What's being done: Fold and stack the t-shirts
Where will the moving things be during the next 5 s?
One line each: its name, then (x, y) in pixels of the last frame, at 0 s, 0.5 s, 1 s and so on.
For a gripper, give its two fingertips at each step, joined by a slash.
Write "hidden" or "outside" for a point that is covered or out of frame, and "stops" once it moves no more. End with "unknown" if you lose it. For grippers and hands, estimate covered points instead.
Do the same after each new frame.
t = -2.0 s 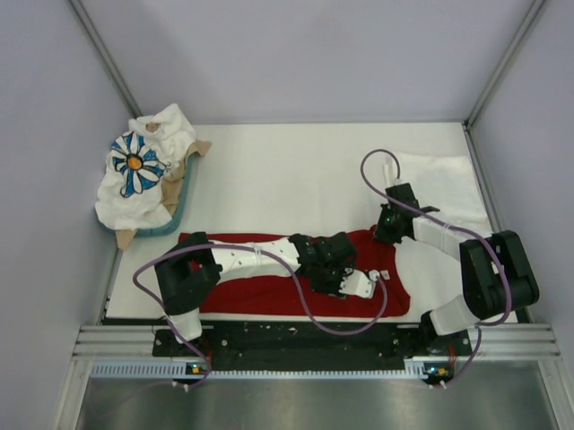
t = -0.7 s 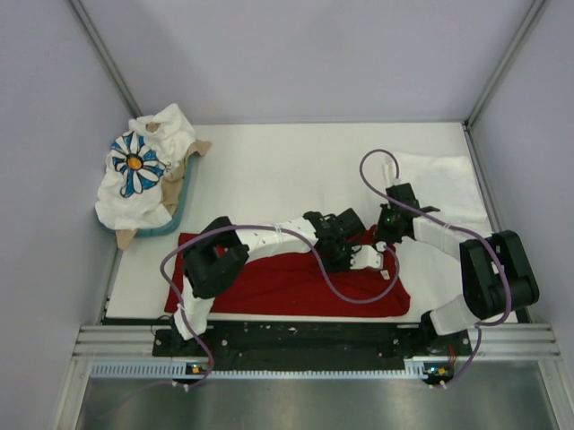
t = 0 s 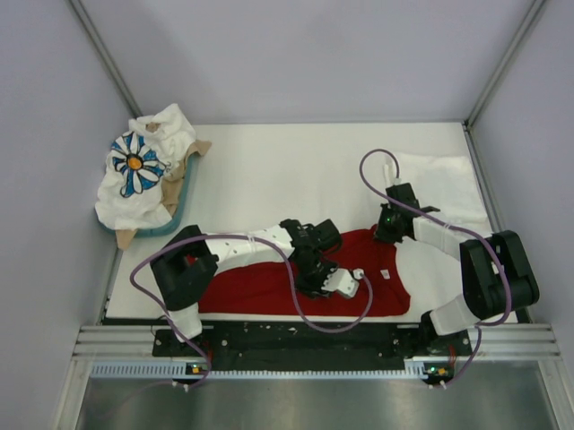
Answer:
red t-shirt: (291, 274) (291, 274) (291, 274) (277, 241) (277, 240) (300, 229) (310, 224) stops
robot's left gripper: (318, 292)/(314, 300) (312, 283)/(309, 291) (241, 233)/(242, 237) (209, 245)/(212, 249) (201, 247)/(204, 251) (212, 267)/(215, 275) (250, 266)/(251, 276) (242, 282)/(241, 296) (246, 296)/(245, 301) (241, 298)/(239, 309) (242, 301)/(242, 301)
robot's right gripper: (376, 237)/(378, 238) (379, 229)/(392, 232) (371, 240)/(371, 240) (335, 161)/(335, 161) (361, 209)/(361, 209) (364, 189)/(364, 189) (358, 161)/(364, 162) (322, 213)/(336, 197) (325, 324)/(316, 295) (319, 329)/(311, 315) (317, 319)/(317, 319)

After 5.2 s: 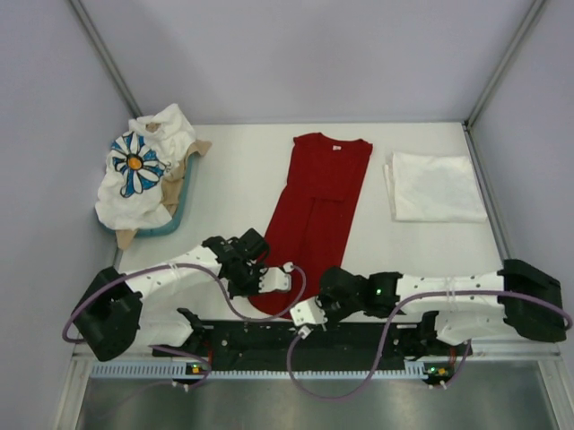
red t-shirt: (312, 221) (320, 207) (320, 199) (320, 197) (320, 197) (320, 197) (320, 196) (320, 196) (320, 196) (320, 196) (316, 207)
robot's left gripper: (246, 296)/(246, 296) (263, 232)/(263, 232) (279, 198)/(279, 198) (277, 197)/(277, 197) (264, 155)/(271, 163) (277, 218)/(280, 226) (270, 228)/(272, 235) (271, 229)/(273, 237) (270, 225)/(270, 238) (271, 236)/(269, 248) (267, 247)/(267, 247)
robot's right gripper: (318, 308)/(318, 308) (328, 246)/(328, 246) (345, 214)/(345, 214) (345, 205)/(345, 205) (360, 172)/(372, 164) (348, 201)/(359, 200) (352, 212)/(352, 212) (355, 207)/(361, 207) (328, 233)/(337, 212) (336, 265)/(336, 243) (337, 255)/(337, 255)

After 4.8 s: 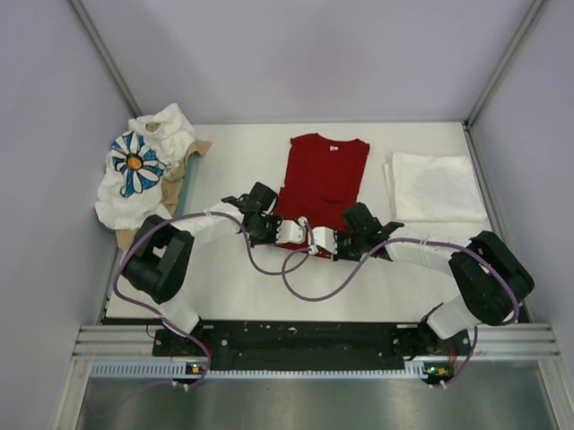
red t-shirt: (320, 196) (309, 228) (297, 245) (299, 242) (301, 234) stops
robot's left gripper: (269, 243)/(269, 243) (253, 267)/(253, 267) (250, 261)/(250, 261) (260, 207)/(260, 207) (265, 199)/(265, 199) (240, 176)/(247, 182) (261, 199)/(264, 201) (266, 200)/(268, 202) (252, 188)/(259, 193) (241, 210)/(263, 214) (270, 215)/(270, 215)
robot's right gripper: (337, 254)/(337, 253) (328, 281)/(328, 281) (323, 271)/(323, 271) (343, 217)/(343, 217) (342, 205)/(343, 205) (342, 181)/(354, 183) (337, 209)/(337, 209) (328, 199)/(328, 199) (341, 194)/(347, 196) (335, 212)/(349, 217) (325, 208)/(334, 214)

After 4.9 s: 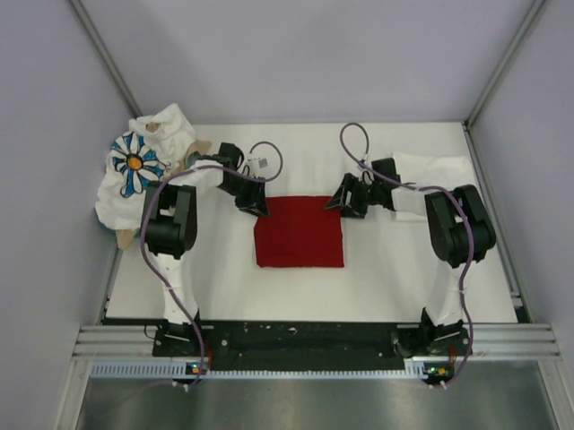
red t-shirt: (299, 231) (298, 227) (309, 226) (339, 218) (367, 203) (394, 188) (409, 178) (417, 172) (421, 175) (426, 178) (431, 181)
robot's left gripper: (264, 216)/(269, 216) (269, 212)/(270, 211) (230, 196)/(250, 198) (218, 199)/(239, 205) stops
robot's right gripper: (325, 208)/(336, 215) (327, 211)/(327, 211) (338, 212)/(338, 212) (363, 192)/(364, 192) (396, 165)/(396, 164) (416, 149)/(416, 149) (425, 142)/(425, 142) (429, 133)/(430, 133) (439, 136)/(440, 136) (453, 146)/(454, 145) (461, 155)/(480, 145)

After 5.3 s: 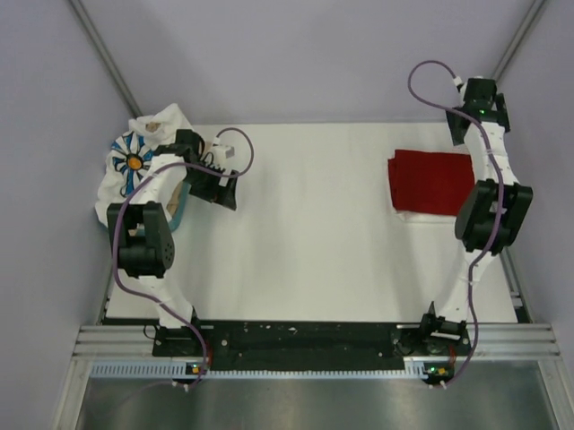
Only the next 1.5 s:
robot's left gripper: (214, 201)/(235, 208) (202, 202)/(227, 214) stops
robot's right gripper: (466, 139)/(499, 130) (401, 159)/(436, 150) (399, 206)/(433, 204) (399, 217)/(431, 218)

